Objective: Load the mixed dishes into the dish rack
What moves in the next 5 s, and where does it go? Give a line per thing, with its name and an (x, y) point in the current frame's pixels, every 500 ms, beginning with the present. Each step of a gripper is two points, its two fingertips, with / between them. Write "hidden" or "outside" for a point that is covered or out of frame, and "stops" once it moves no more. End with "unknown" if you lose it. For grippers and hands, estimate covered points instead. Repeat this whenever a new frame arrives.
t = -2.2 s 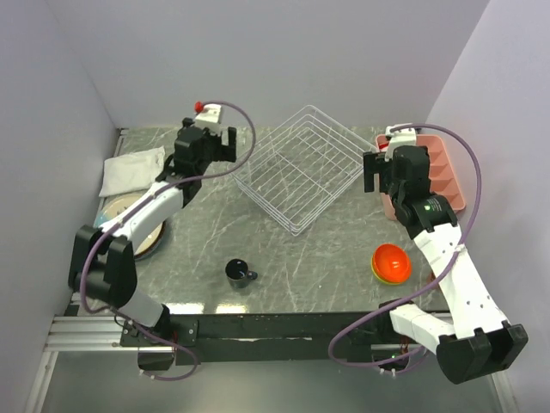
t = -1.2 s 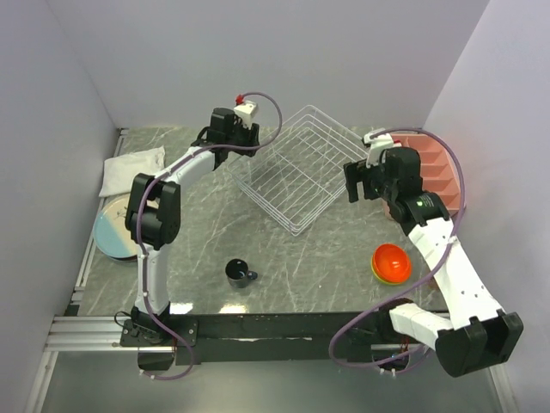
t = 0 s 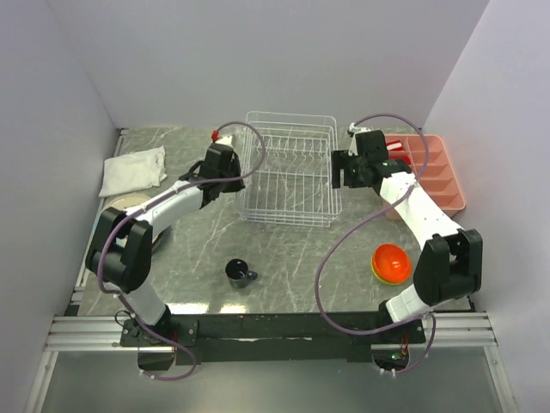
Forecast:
white wire dish rack: (290, 169) (293, 179) (296, 186) (297, 195) stops
dark blue mug: (239, 273) (239, 273) (239, 273) (239, 273) (239, 273) (239, 273) (239, 273) (240, 272) (241, 272) (226, 194) (249, 170)
robot's left gripper: (242, 182)/(242, 182) (242, 195)/(250, 194) (239, 168)/(260, 168) (207, 166)/(229, 178) (214, 237)/(210, 261) (241, 274)/(232, 290) (246, 275)/(243, 289) (245, 274)/(244, 288) (242, 279)/(243, 280) (224, 200)/(224, 200) (257, 161)/(257, 161)
robot's right gripper: (333, 183)/(358, 181) (332, 183)/(342, 183) (344, 188)/(344, 188) (340, 193)/(354, 190) (342, 180)/(366, 174) (339, 186)/(363, 179) (343, 193)/(368, 186) (343, 196)/(367, 189) (342, 198)/(366, 191) (312, 156)/(330, 155) (303, 141)/(307, 150)

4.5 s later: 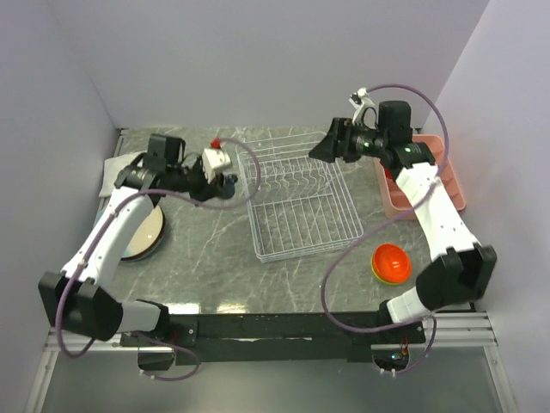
dark blue mug: (224, 186) (250, 169) (272, 153) (273, 145) (275, 147) (276, 147) (276, 145) (281, 138) (292, 131) (301, 141) (306, 147)
robot's left gripper: (225, 194)/(225, 194) (258, 159)/(259, 159) (267, 149)/(267, 149) (271, 140)/(271, 140) (272, 142)/(272, 142) (273, 142)/(273, 142) (272, 142)/(272, 141) (239, 141)/(249, 134) (240, 154)/(255, 153) (241, 171)/(254, 170) (234, 179)/(250, 178)
robot's right gripper: (310, 154)/(326, 153) (304, 140)/(307, 150) (295, 140)/(299, 147) (283, 147)/(286, 154) (278, 148)/(281, 155) (276, 148)/(279, 156) (276, 147)/(278, 153) (280, 140)/(292, 138) (292, 137)/(306, 125) (301, 150)/(313, 136) (306, 155)/(318, 141)

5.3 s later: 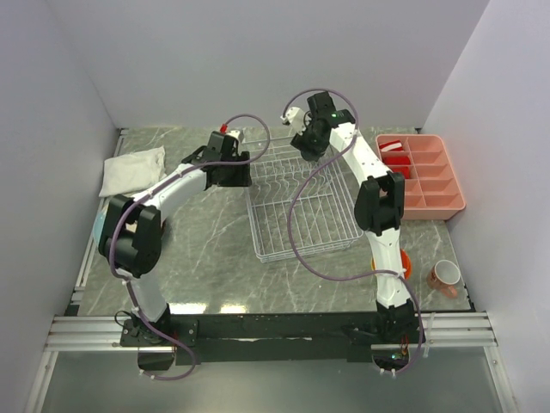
dark blue mug: (309, 151) (312, 153) (312, 155) (312, 156) (311, 160) stops
robot's left gripper: (236, 183)/(251, 183) (239, 185)/(255, 185) (240, 186)/(256, 187) (240, 187)/(256, 188) (242, 186)/(258, 187) (242, 187)/(259, 188) (242, 185)/(260, 187) (242, 172)/(262, 175) (248, 154)/(268, 157) (245, 140)/(265, 146) (240, 148)/(259, 156)
robot's right gripper: (311, 158)/(320, 142) (315, 160)/(319, 141) (316, 161)/(319, 143) (316, 162)/(317, 143) (315, 166)/(314, 147) (315, 169)/(313, 150) (315, 170)/(314, 146) (312, 170)/(314, 145) (327, 173)/(339, 147) (392, 234)/(415, 217) (424, 251)/(447, 247)

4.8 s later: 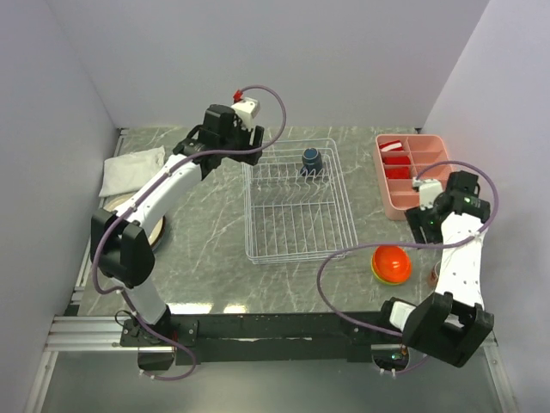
salmon pink mug: (444, 277) (444, 277) (443, 268) (434, 235) (377, 163) (318, 130) (301, 128) (297, 133) (295, 139) (295, 139) (296, 144)
robot's left gripper: (242, 146)/(262, 153) (235, 143)/(255, 152) (233, 145)/(253, 154) (245, 131)/(264, 139) (266, 133)/(268, 136) (278, 125)/(279, 128) (284, 137)/(285, 137) (285, 135)/(285, 135) (289, 137)/(288, 139) (289, 139)/(289, 140) (290, 143)/(290, 143)
robot's right gripper: (418, 246)/(442, 239) (420, 271)/(440, 270) (427, 275)/(435, 275) (434, 236)/(434, 236) (374, 152)/(374, 152) (326, 127)/(326, 127) (309, 125)/(309, 125) (306, 128)/(306, 128) (303, 132)/(303, 132) stops

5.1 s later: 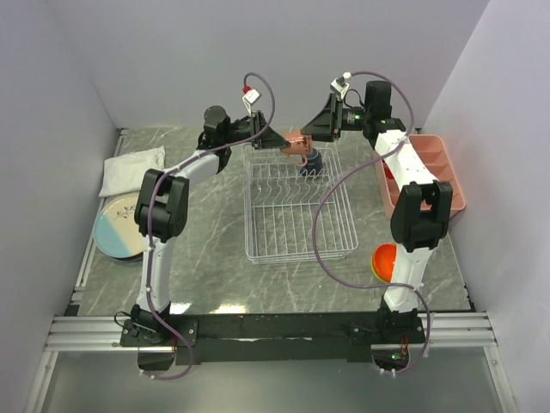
salmon pink mug: (297, 145) (291, 130) (283, 134) (287, 147) (287, 157) (290, 162) hidden hidden hidden hidden hidden
robot's left gripper: (289, 144)/(289, 144) (276, 125)/(282, 126) (271, 132)/(279, 140) (276, 140)/(280, 153) (276, 147)/(279, 161) (279, 154)/(279, 169) (282, 154)/(281, 169) (289, 148)/(288, 163) (288, 151)/(284, 165) (285, 146)/(279, 160) (289, 145)/(281, 159)
robot's right gripper: (301, 131)/(303, 137) (321, 133)/(328, 141) (326, 136)/(333, 144) (329, 139)/(337, 149) (338, 141)/(346, 152) (340, 141)/(348, 151) (340, 139)/(348, 150) (343, 137)/(350, 149) stops

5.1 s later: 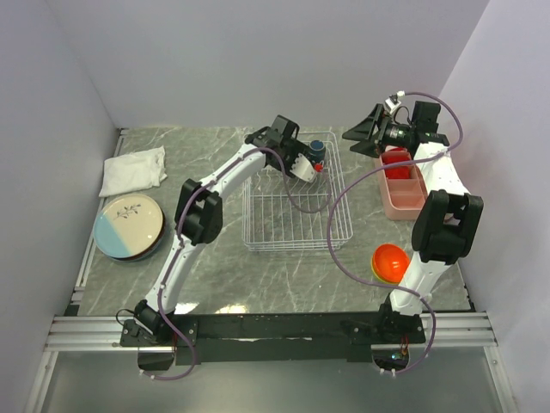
cream and light blue plate: (128, 225) (128, 225) (128, 225) (128, 225) (128, 225) (128, 225) (128, 227) (129, 228) (147, 237) (155, 243) (155, 244)
dark red plate: (131, 228) (131, 228) (131, 228) (131, 228) (131, 228) (131, 228) (131, 229) (131, 230) (144, 240) (150, 246) (149, 247)
robot's left gripper: (292, 146)/(284, 161) (294, 139)/(287, 158) (286, 117)/(285, 142) (210, 124)/(234, 145) (112, 184)/(144, 191) (88, 202)/(117, 203) (100, 201)/(129, 200) (122, 202)/(147, 204) (148, 207)/(172, 214) (137, 199)/(164, 203) (102, 234)/(134, 230)
robot's right gripper: (343, 136)/(350, 148) (344, 135)/(350, 147) (341, 134)/(348, 146) (344, 147)/(362, 151) (306, 181)/(324, 175) (256, 180)/(271, 171) (258, 178)/(275, 169) (256, 177)/(273, 166) (253, 179)/(269, 169) (234, 182)/(246, 172) (189, 212)/(202, 211)

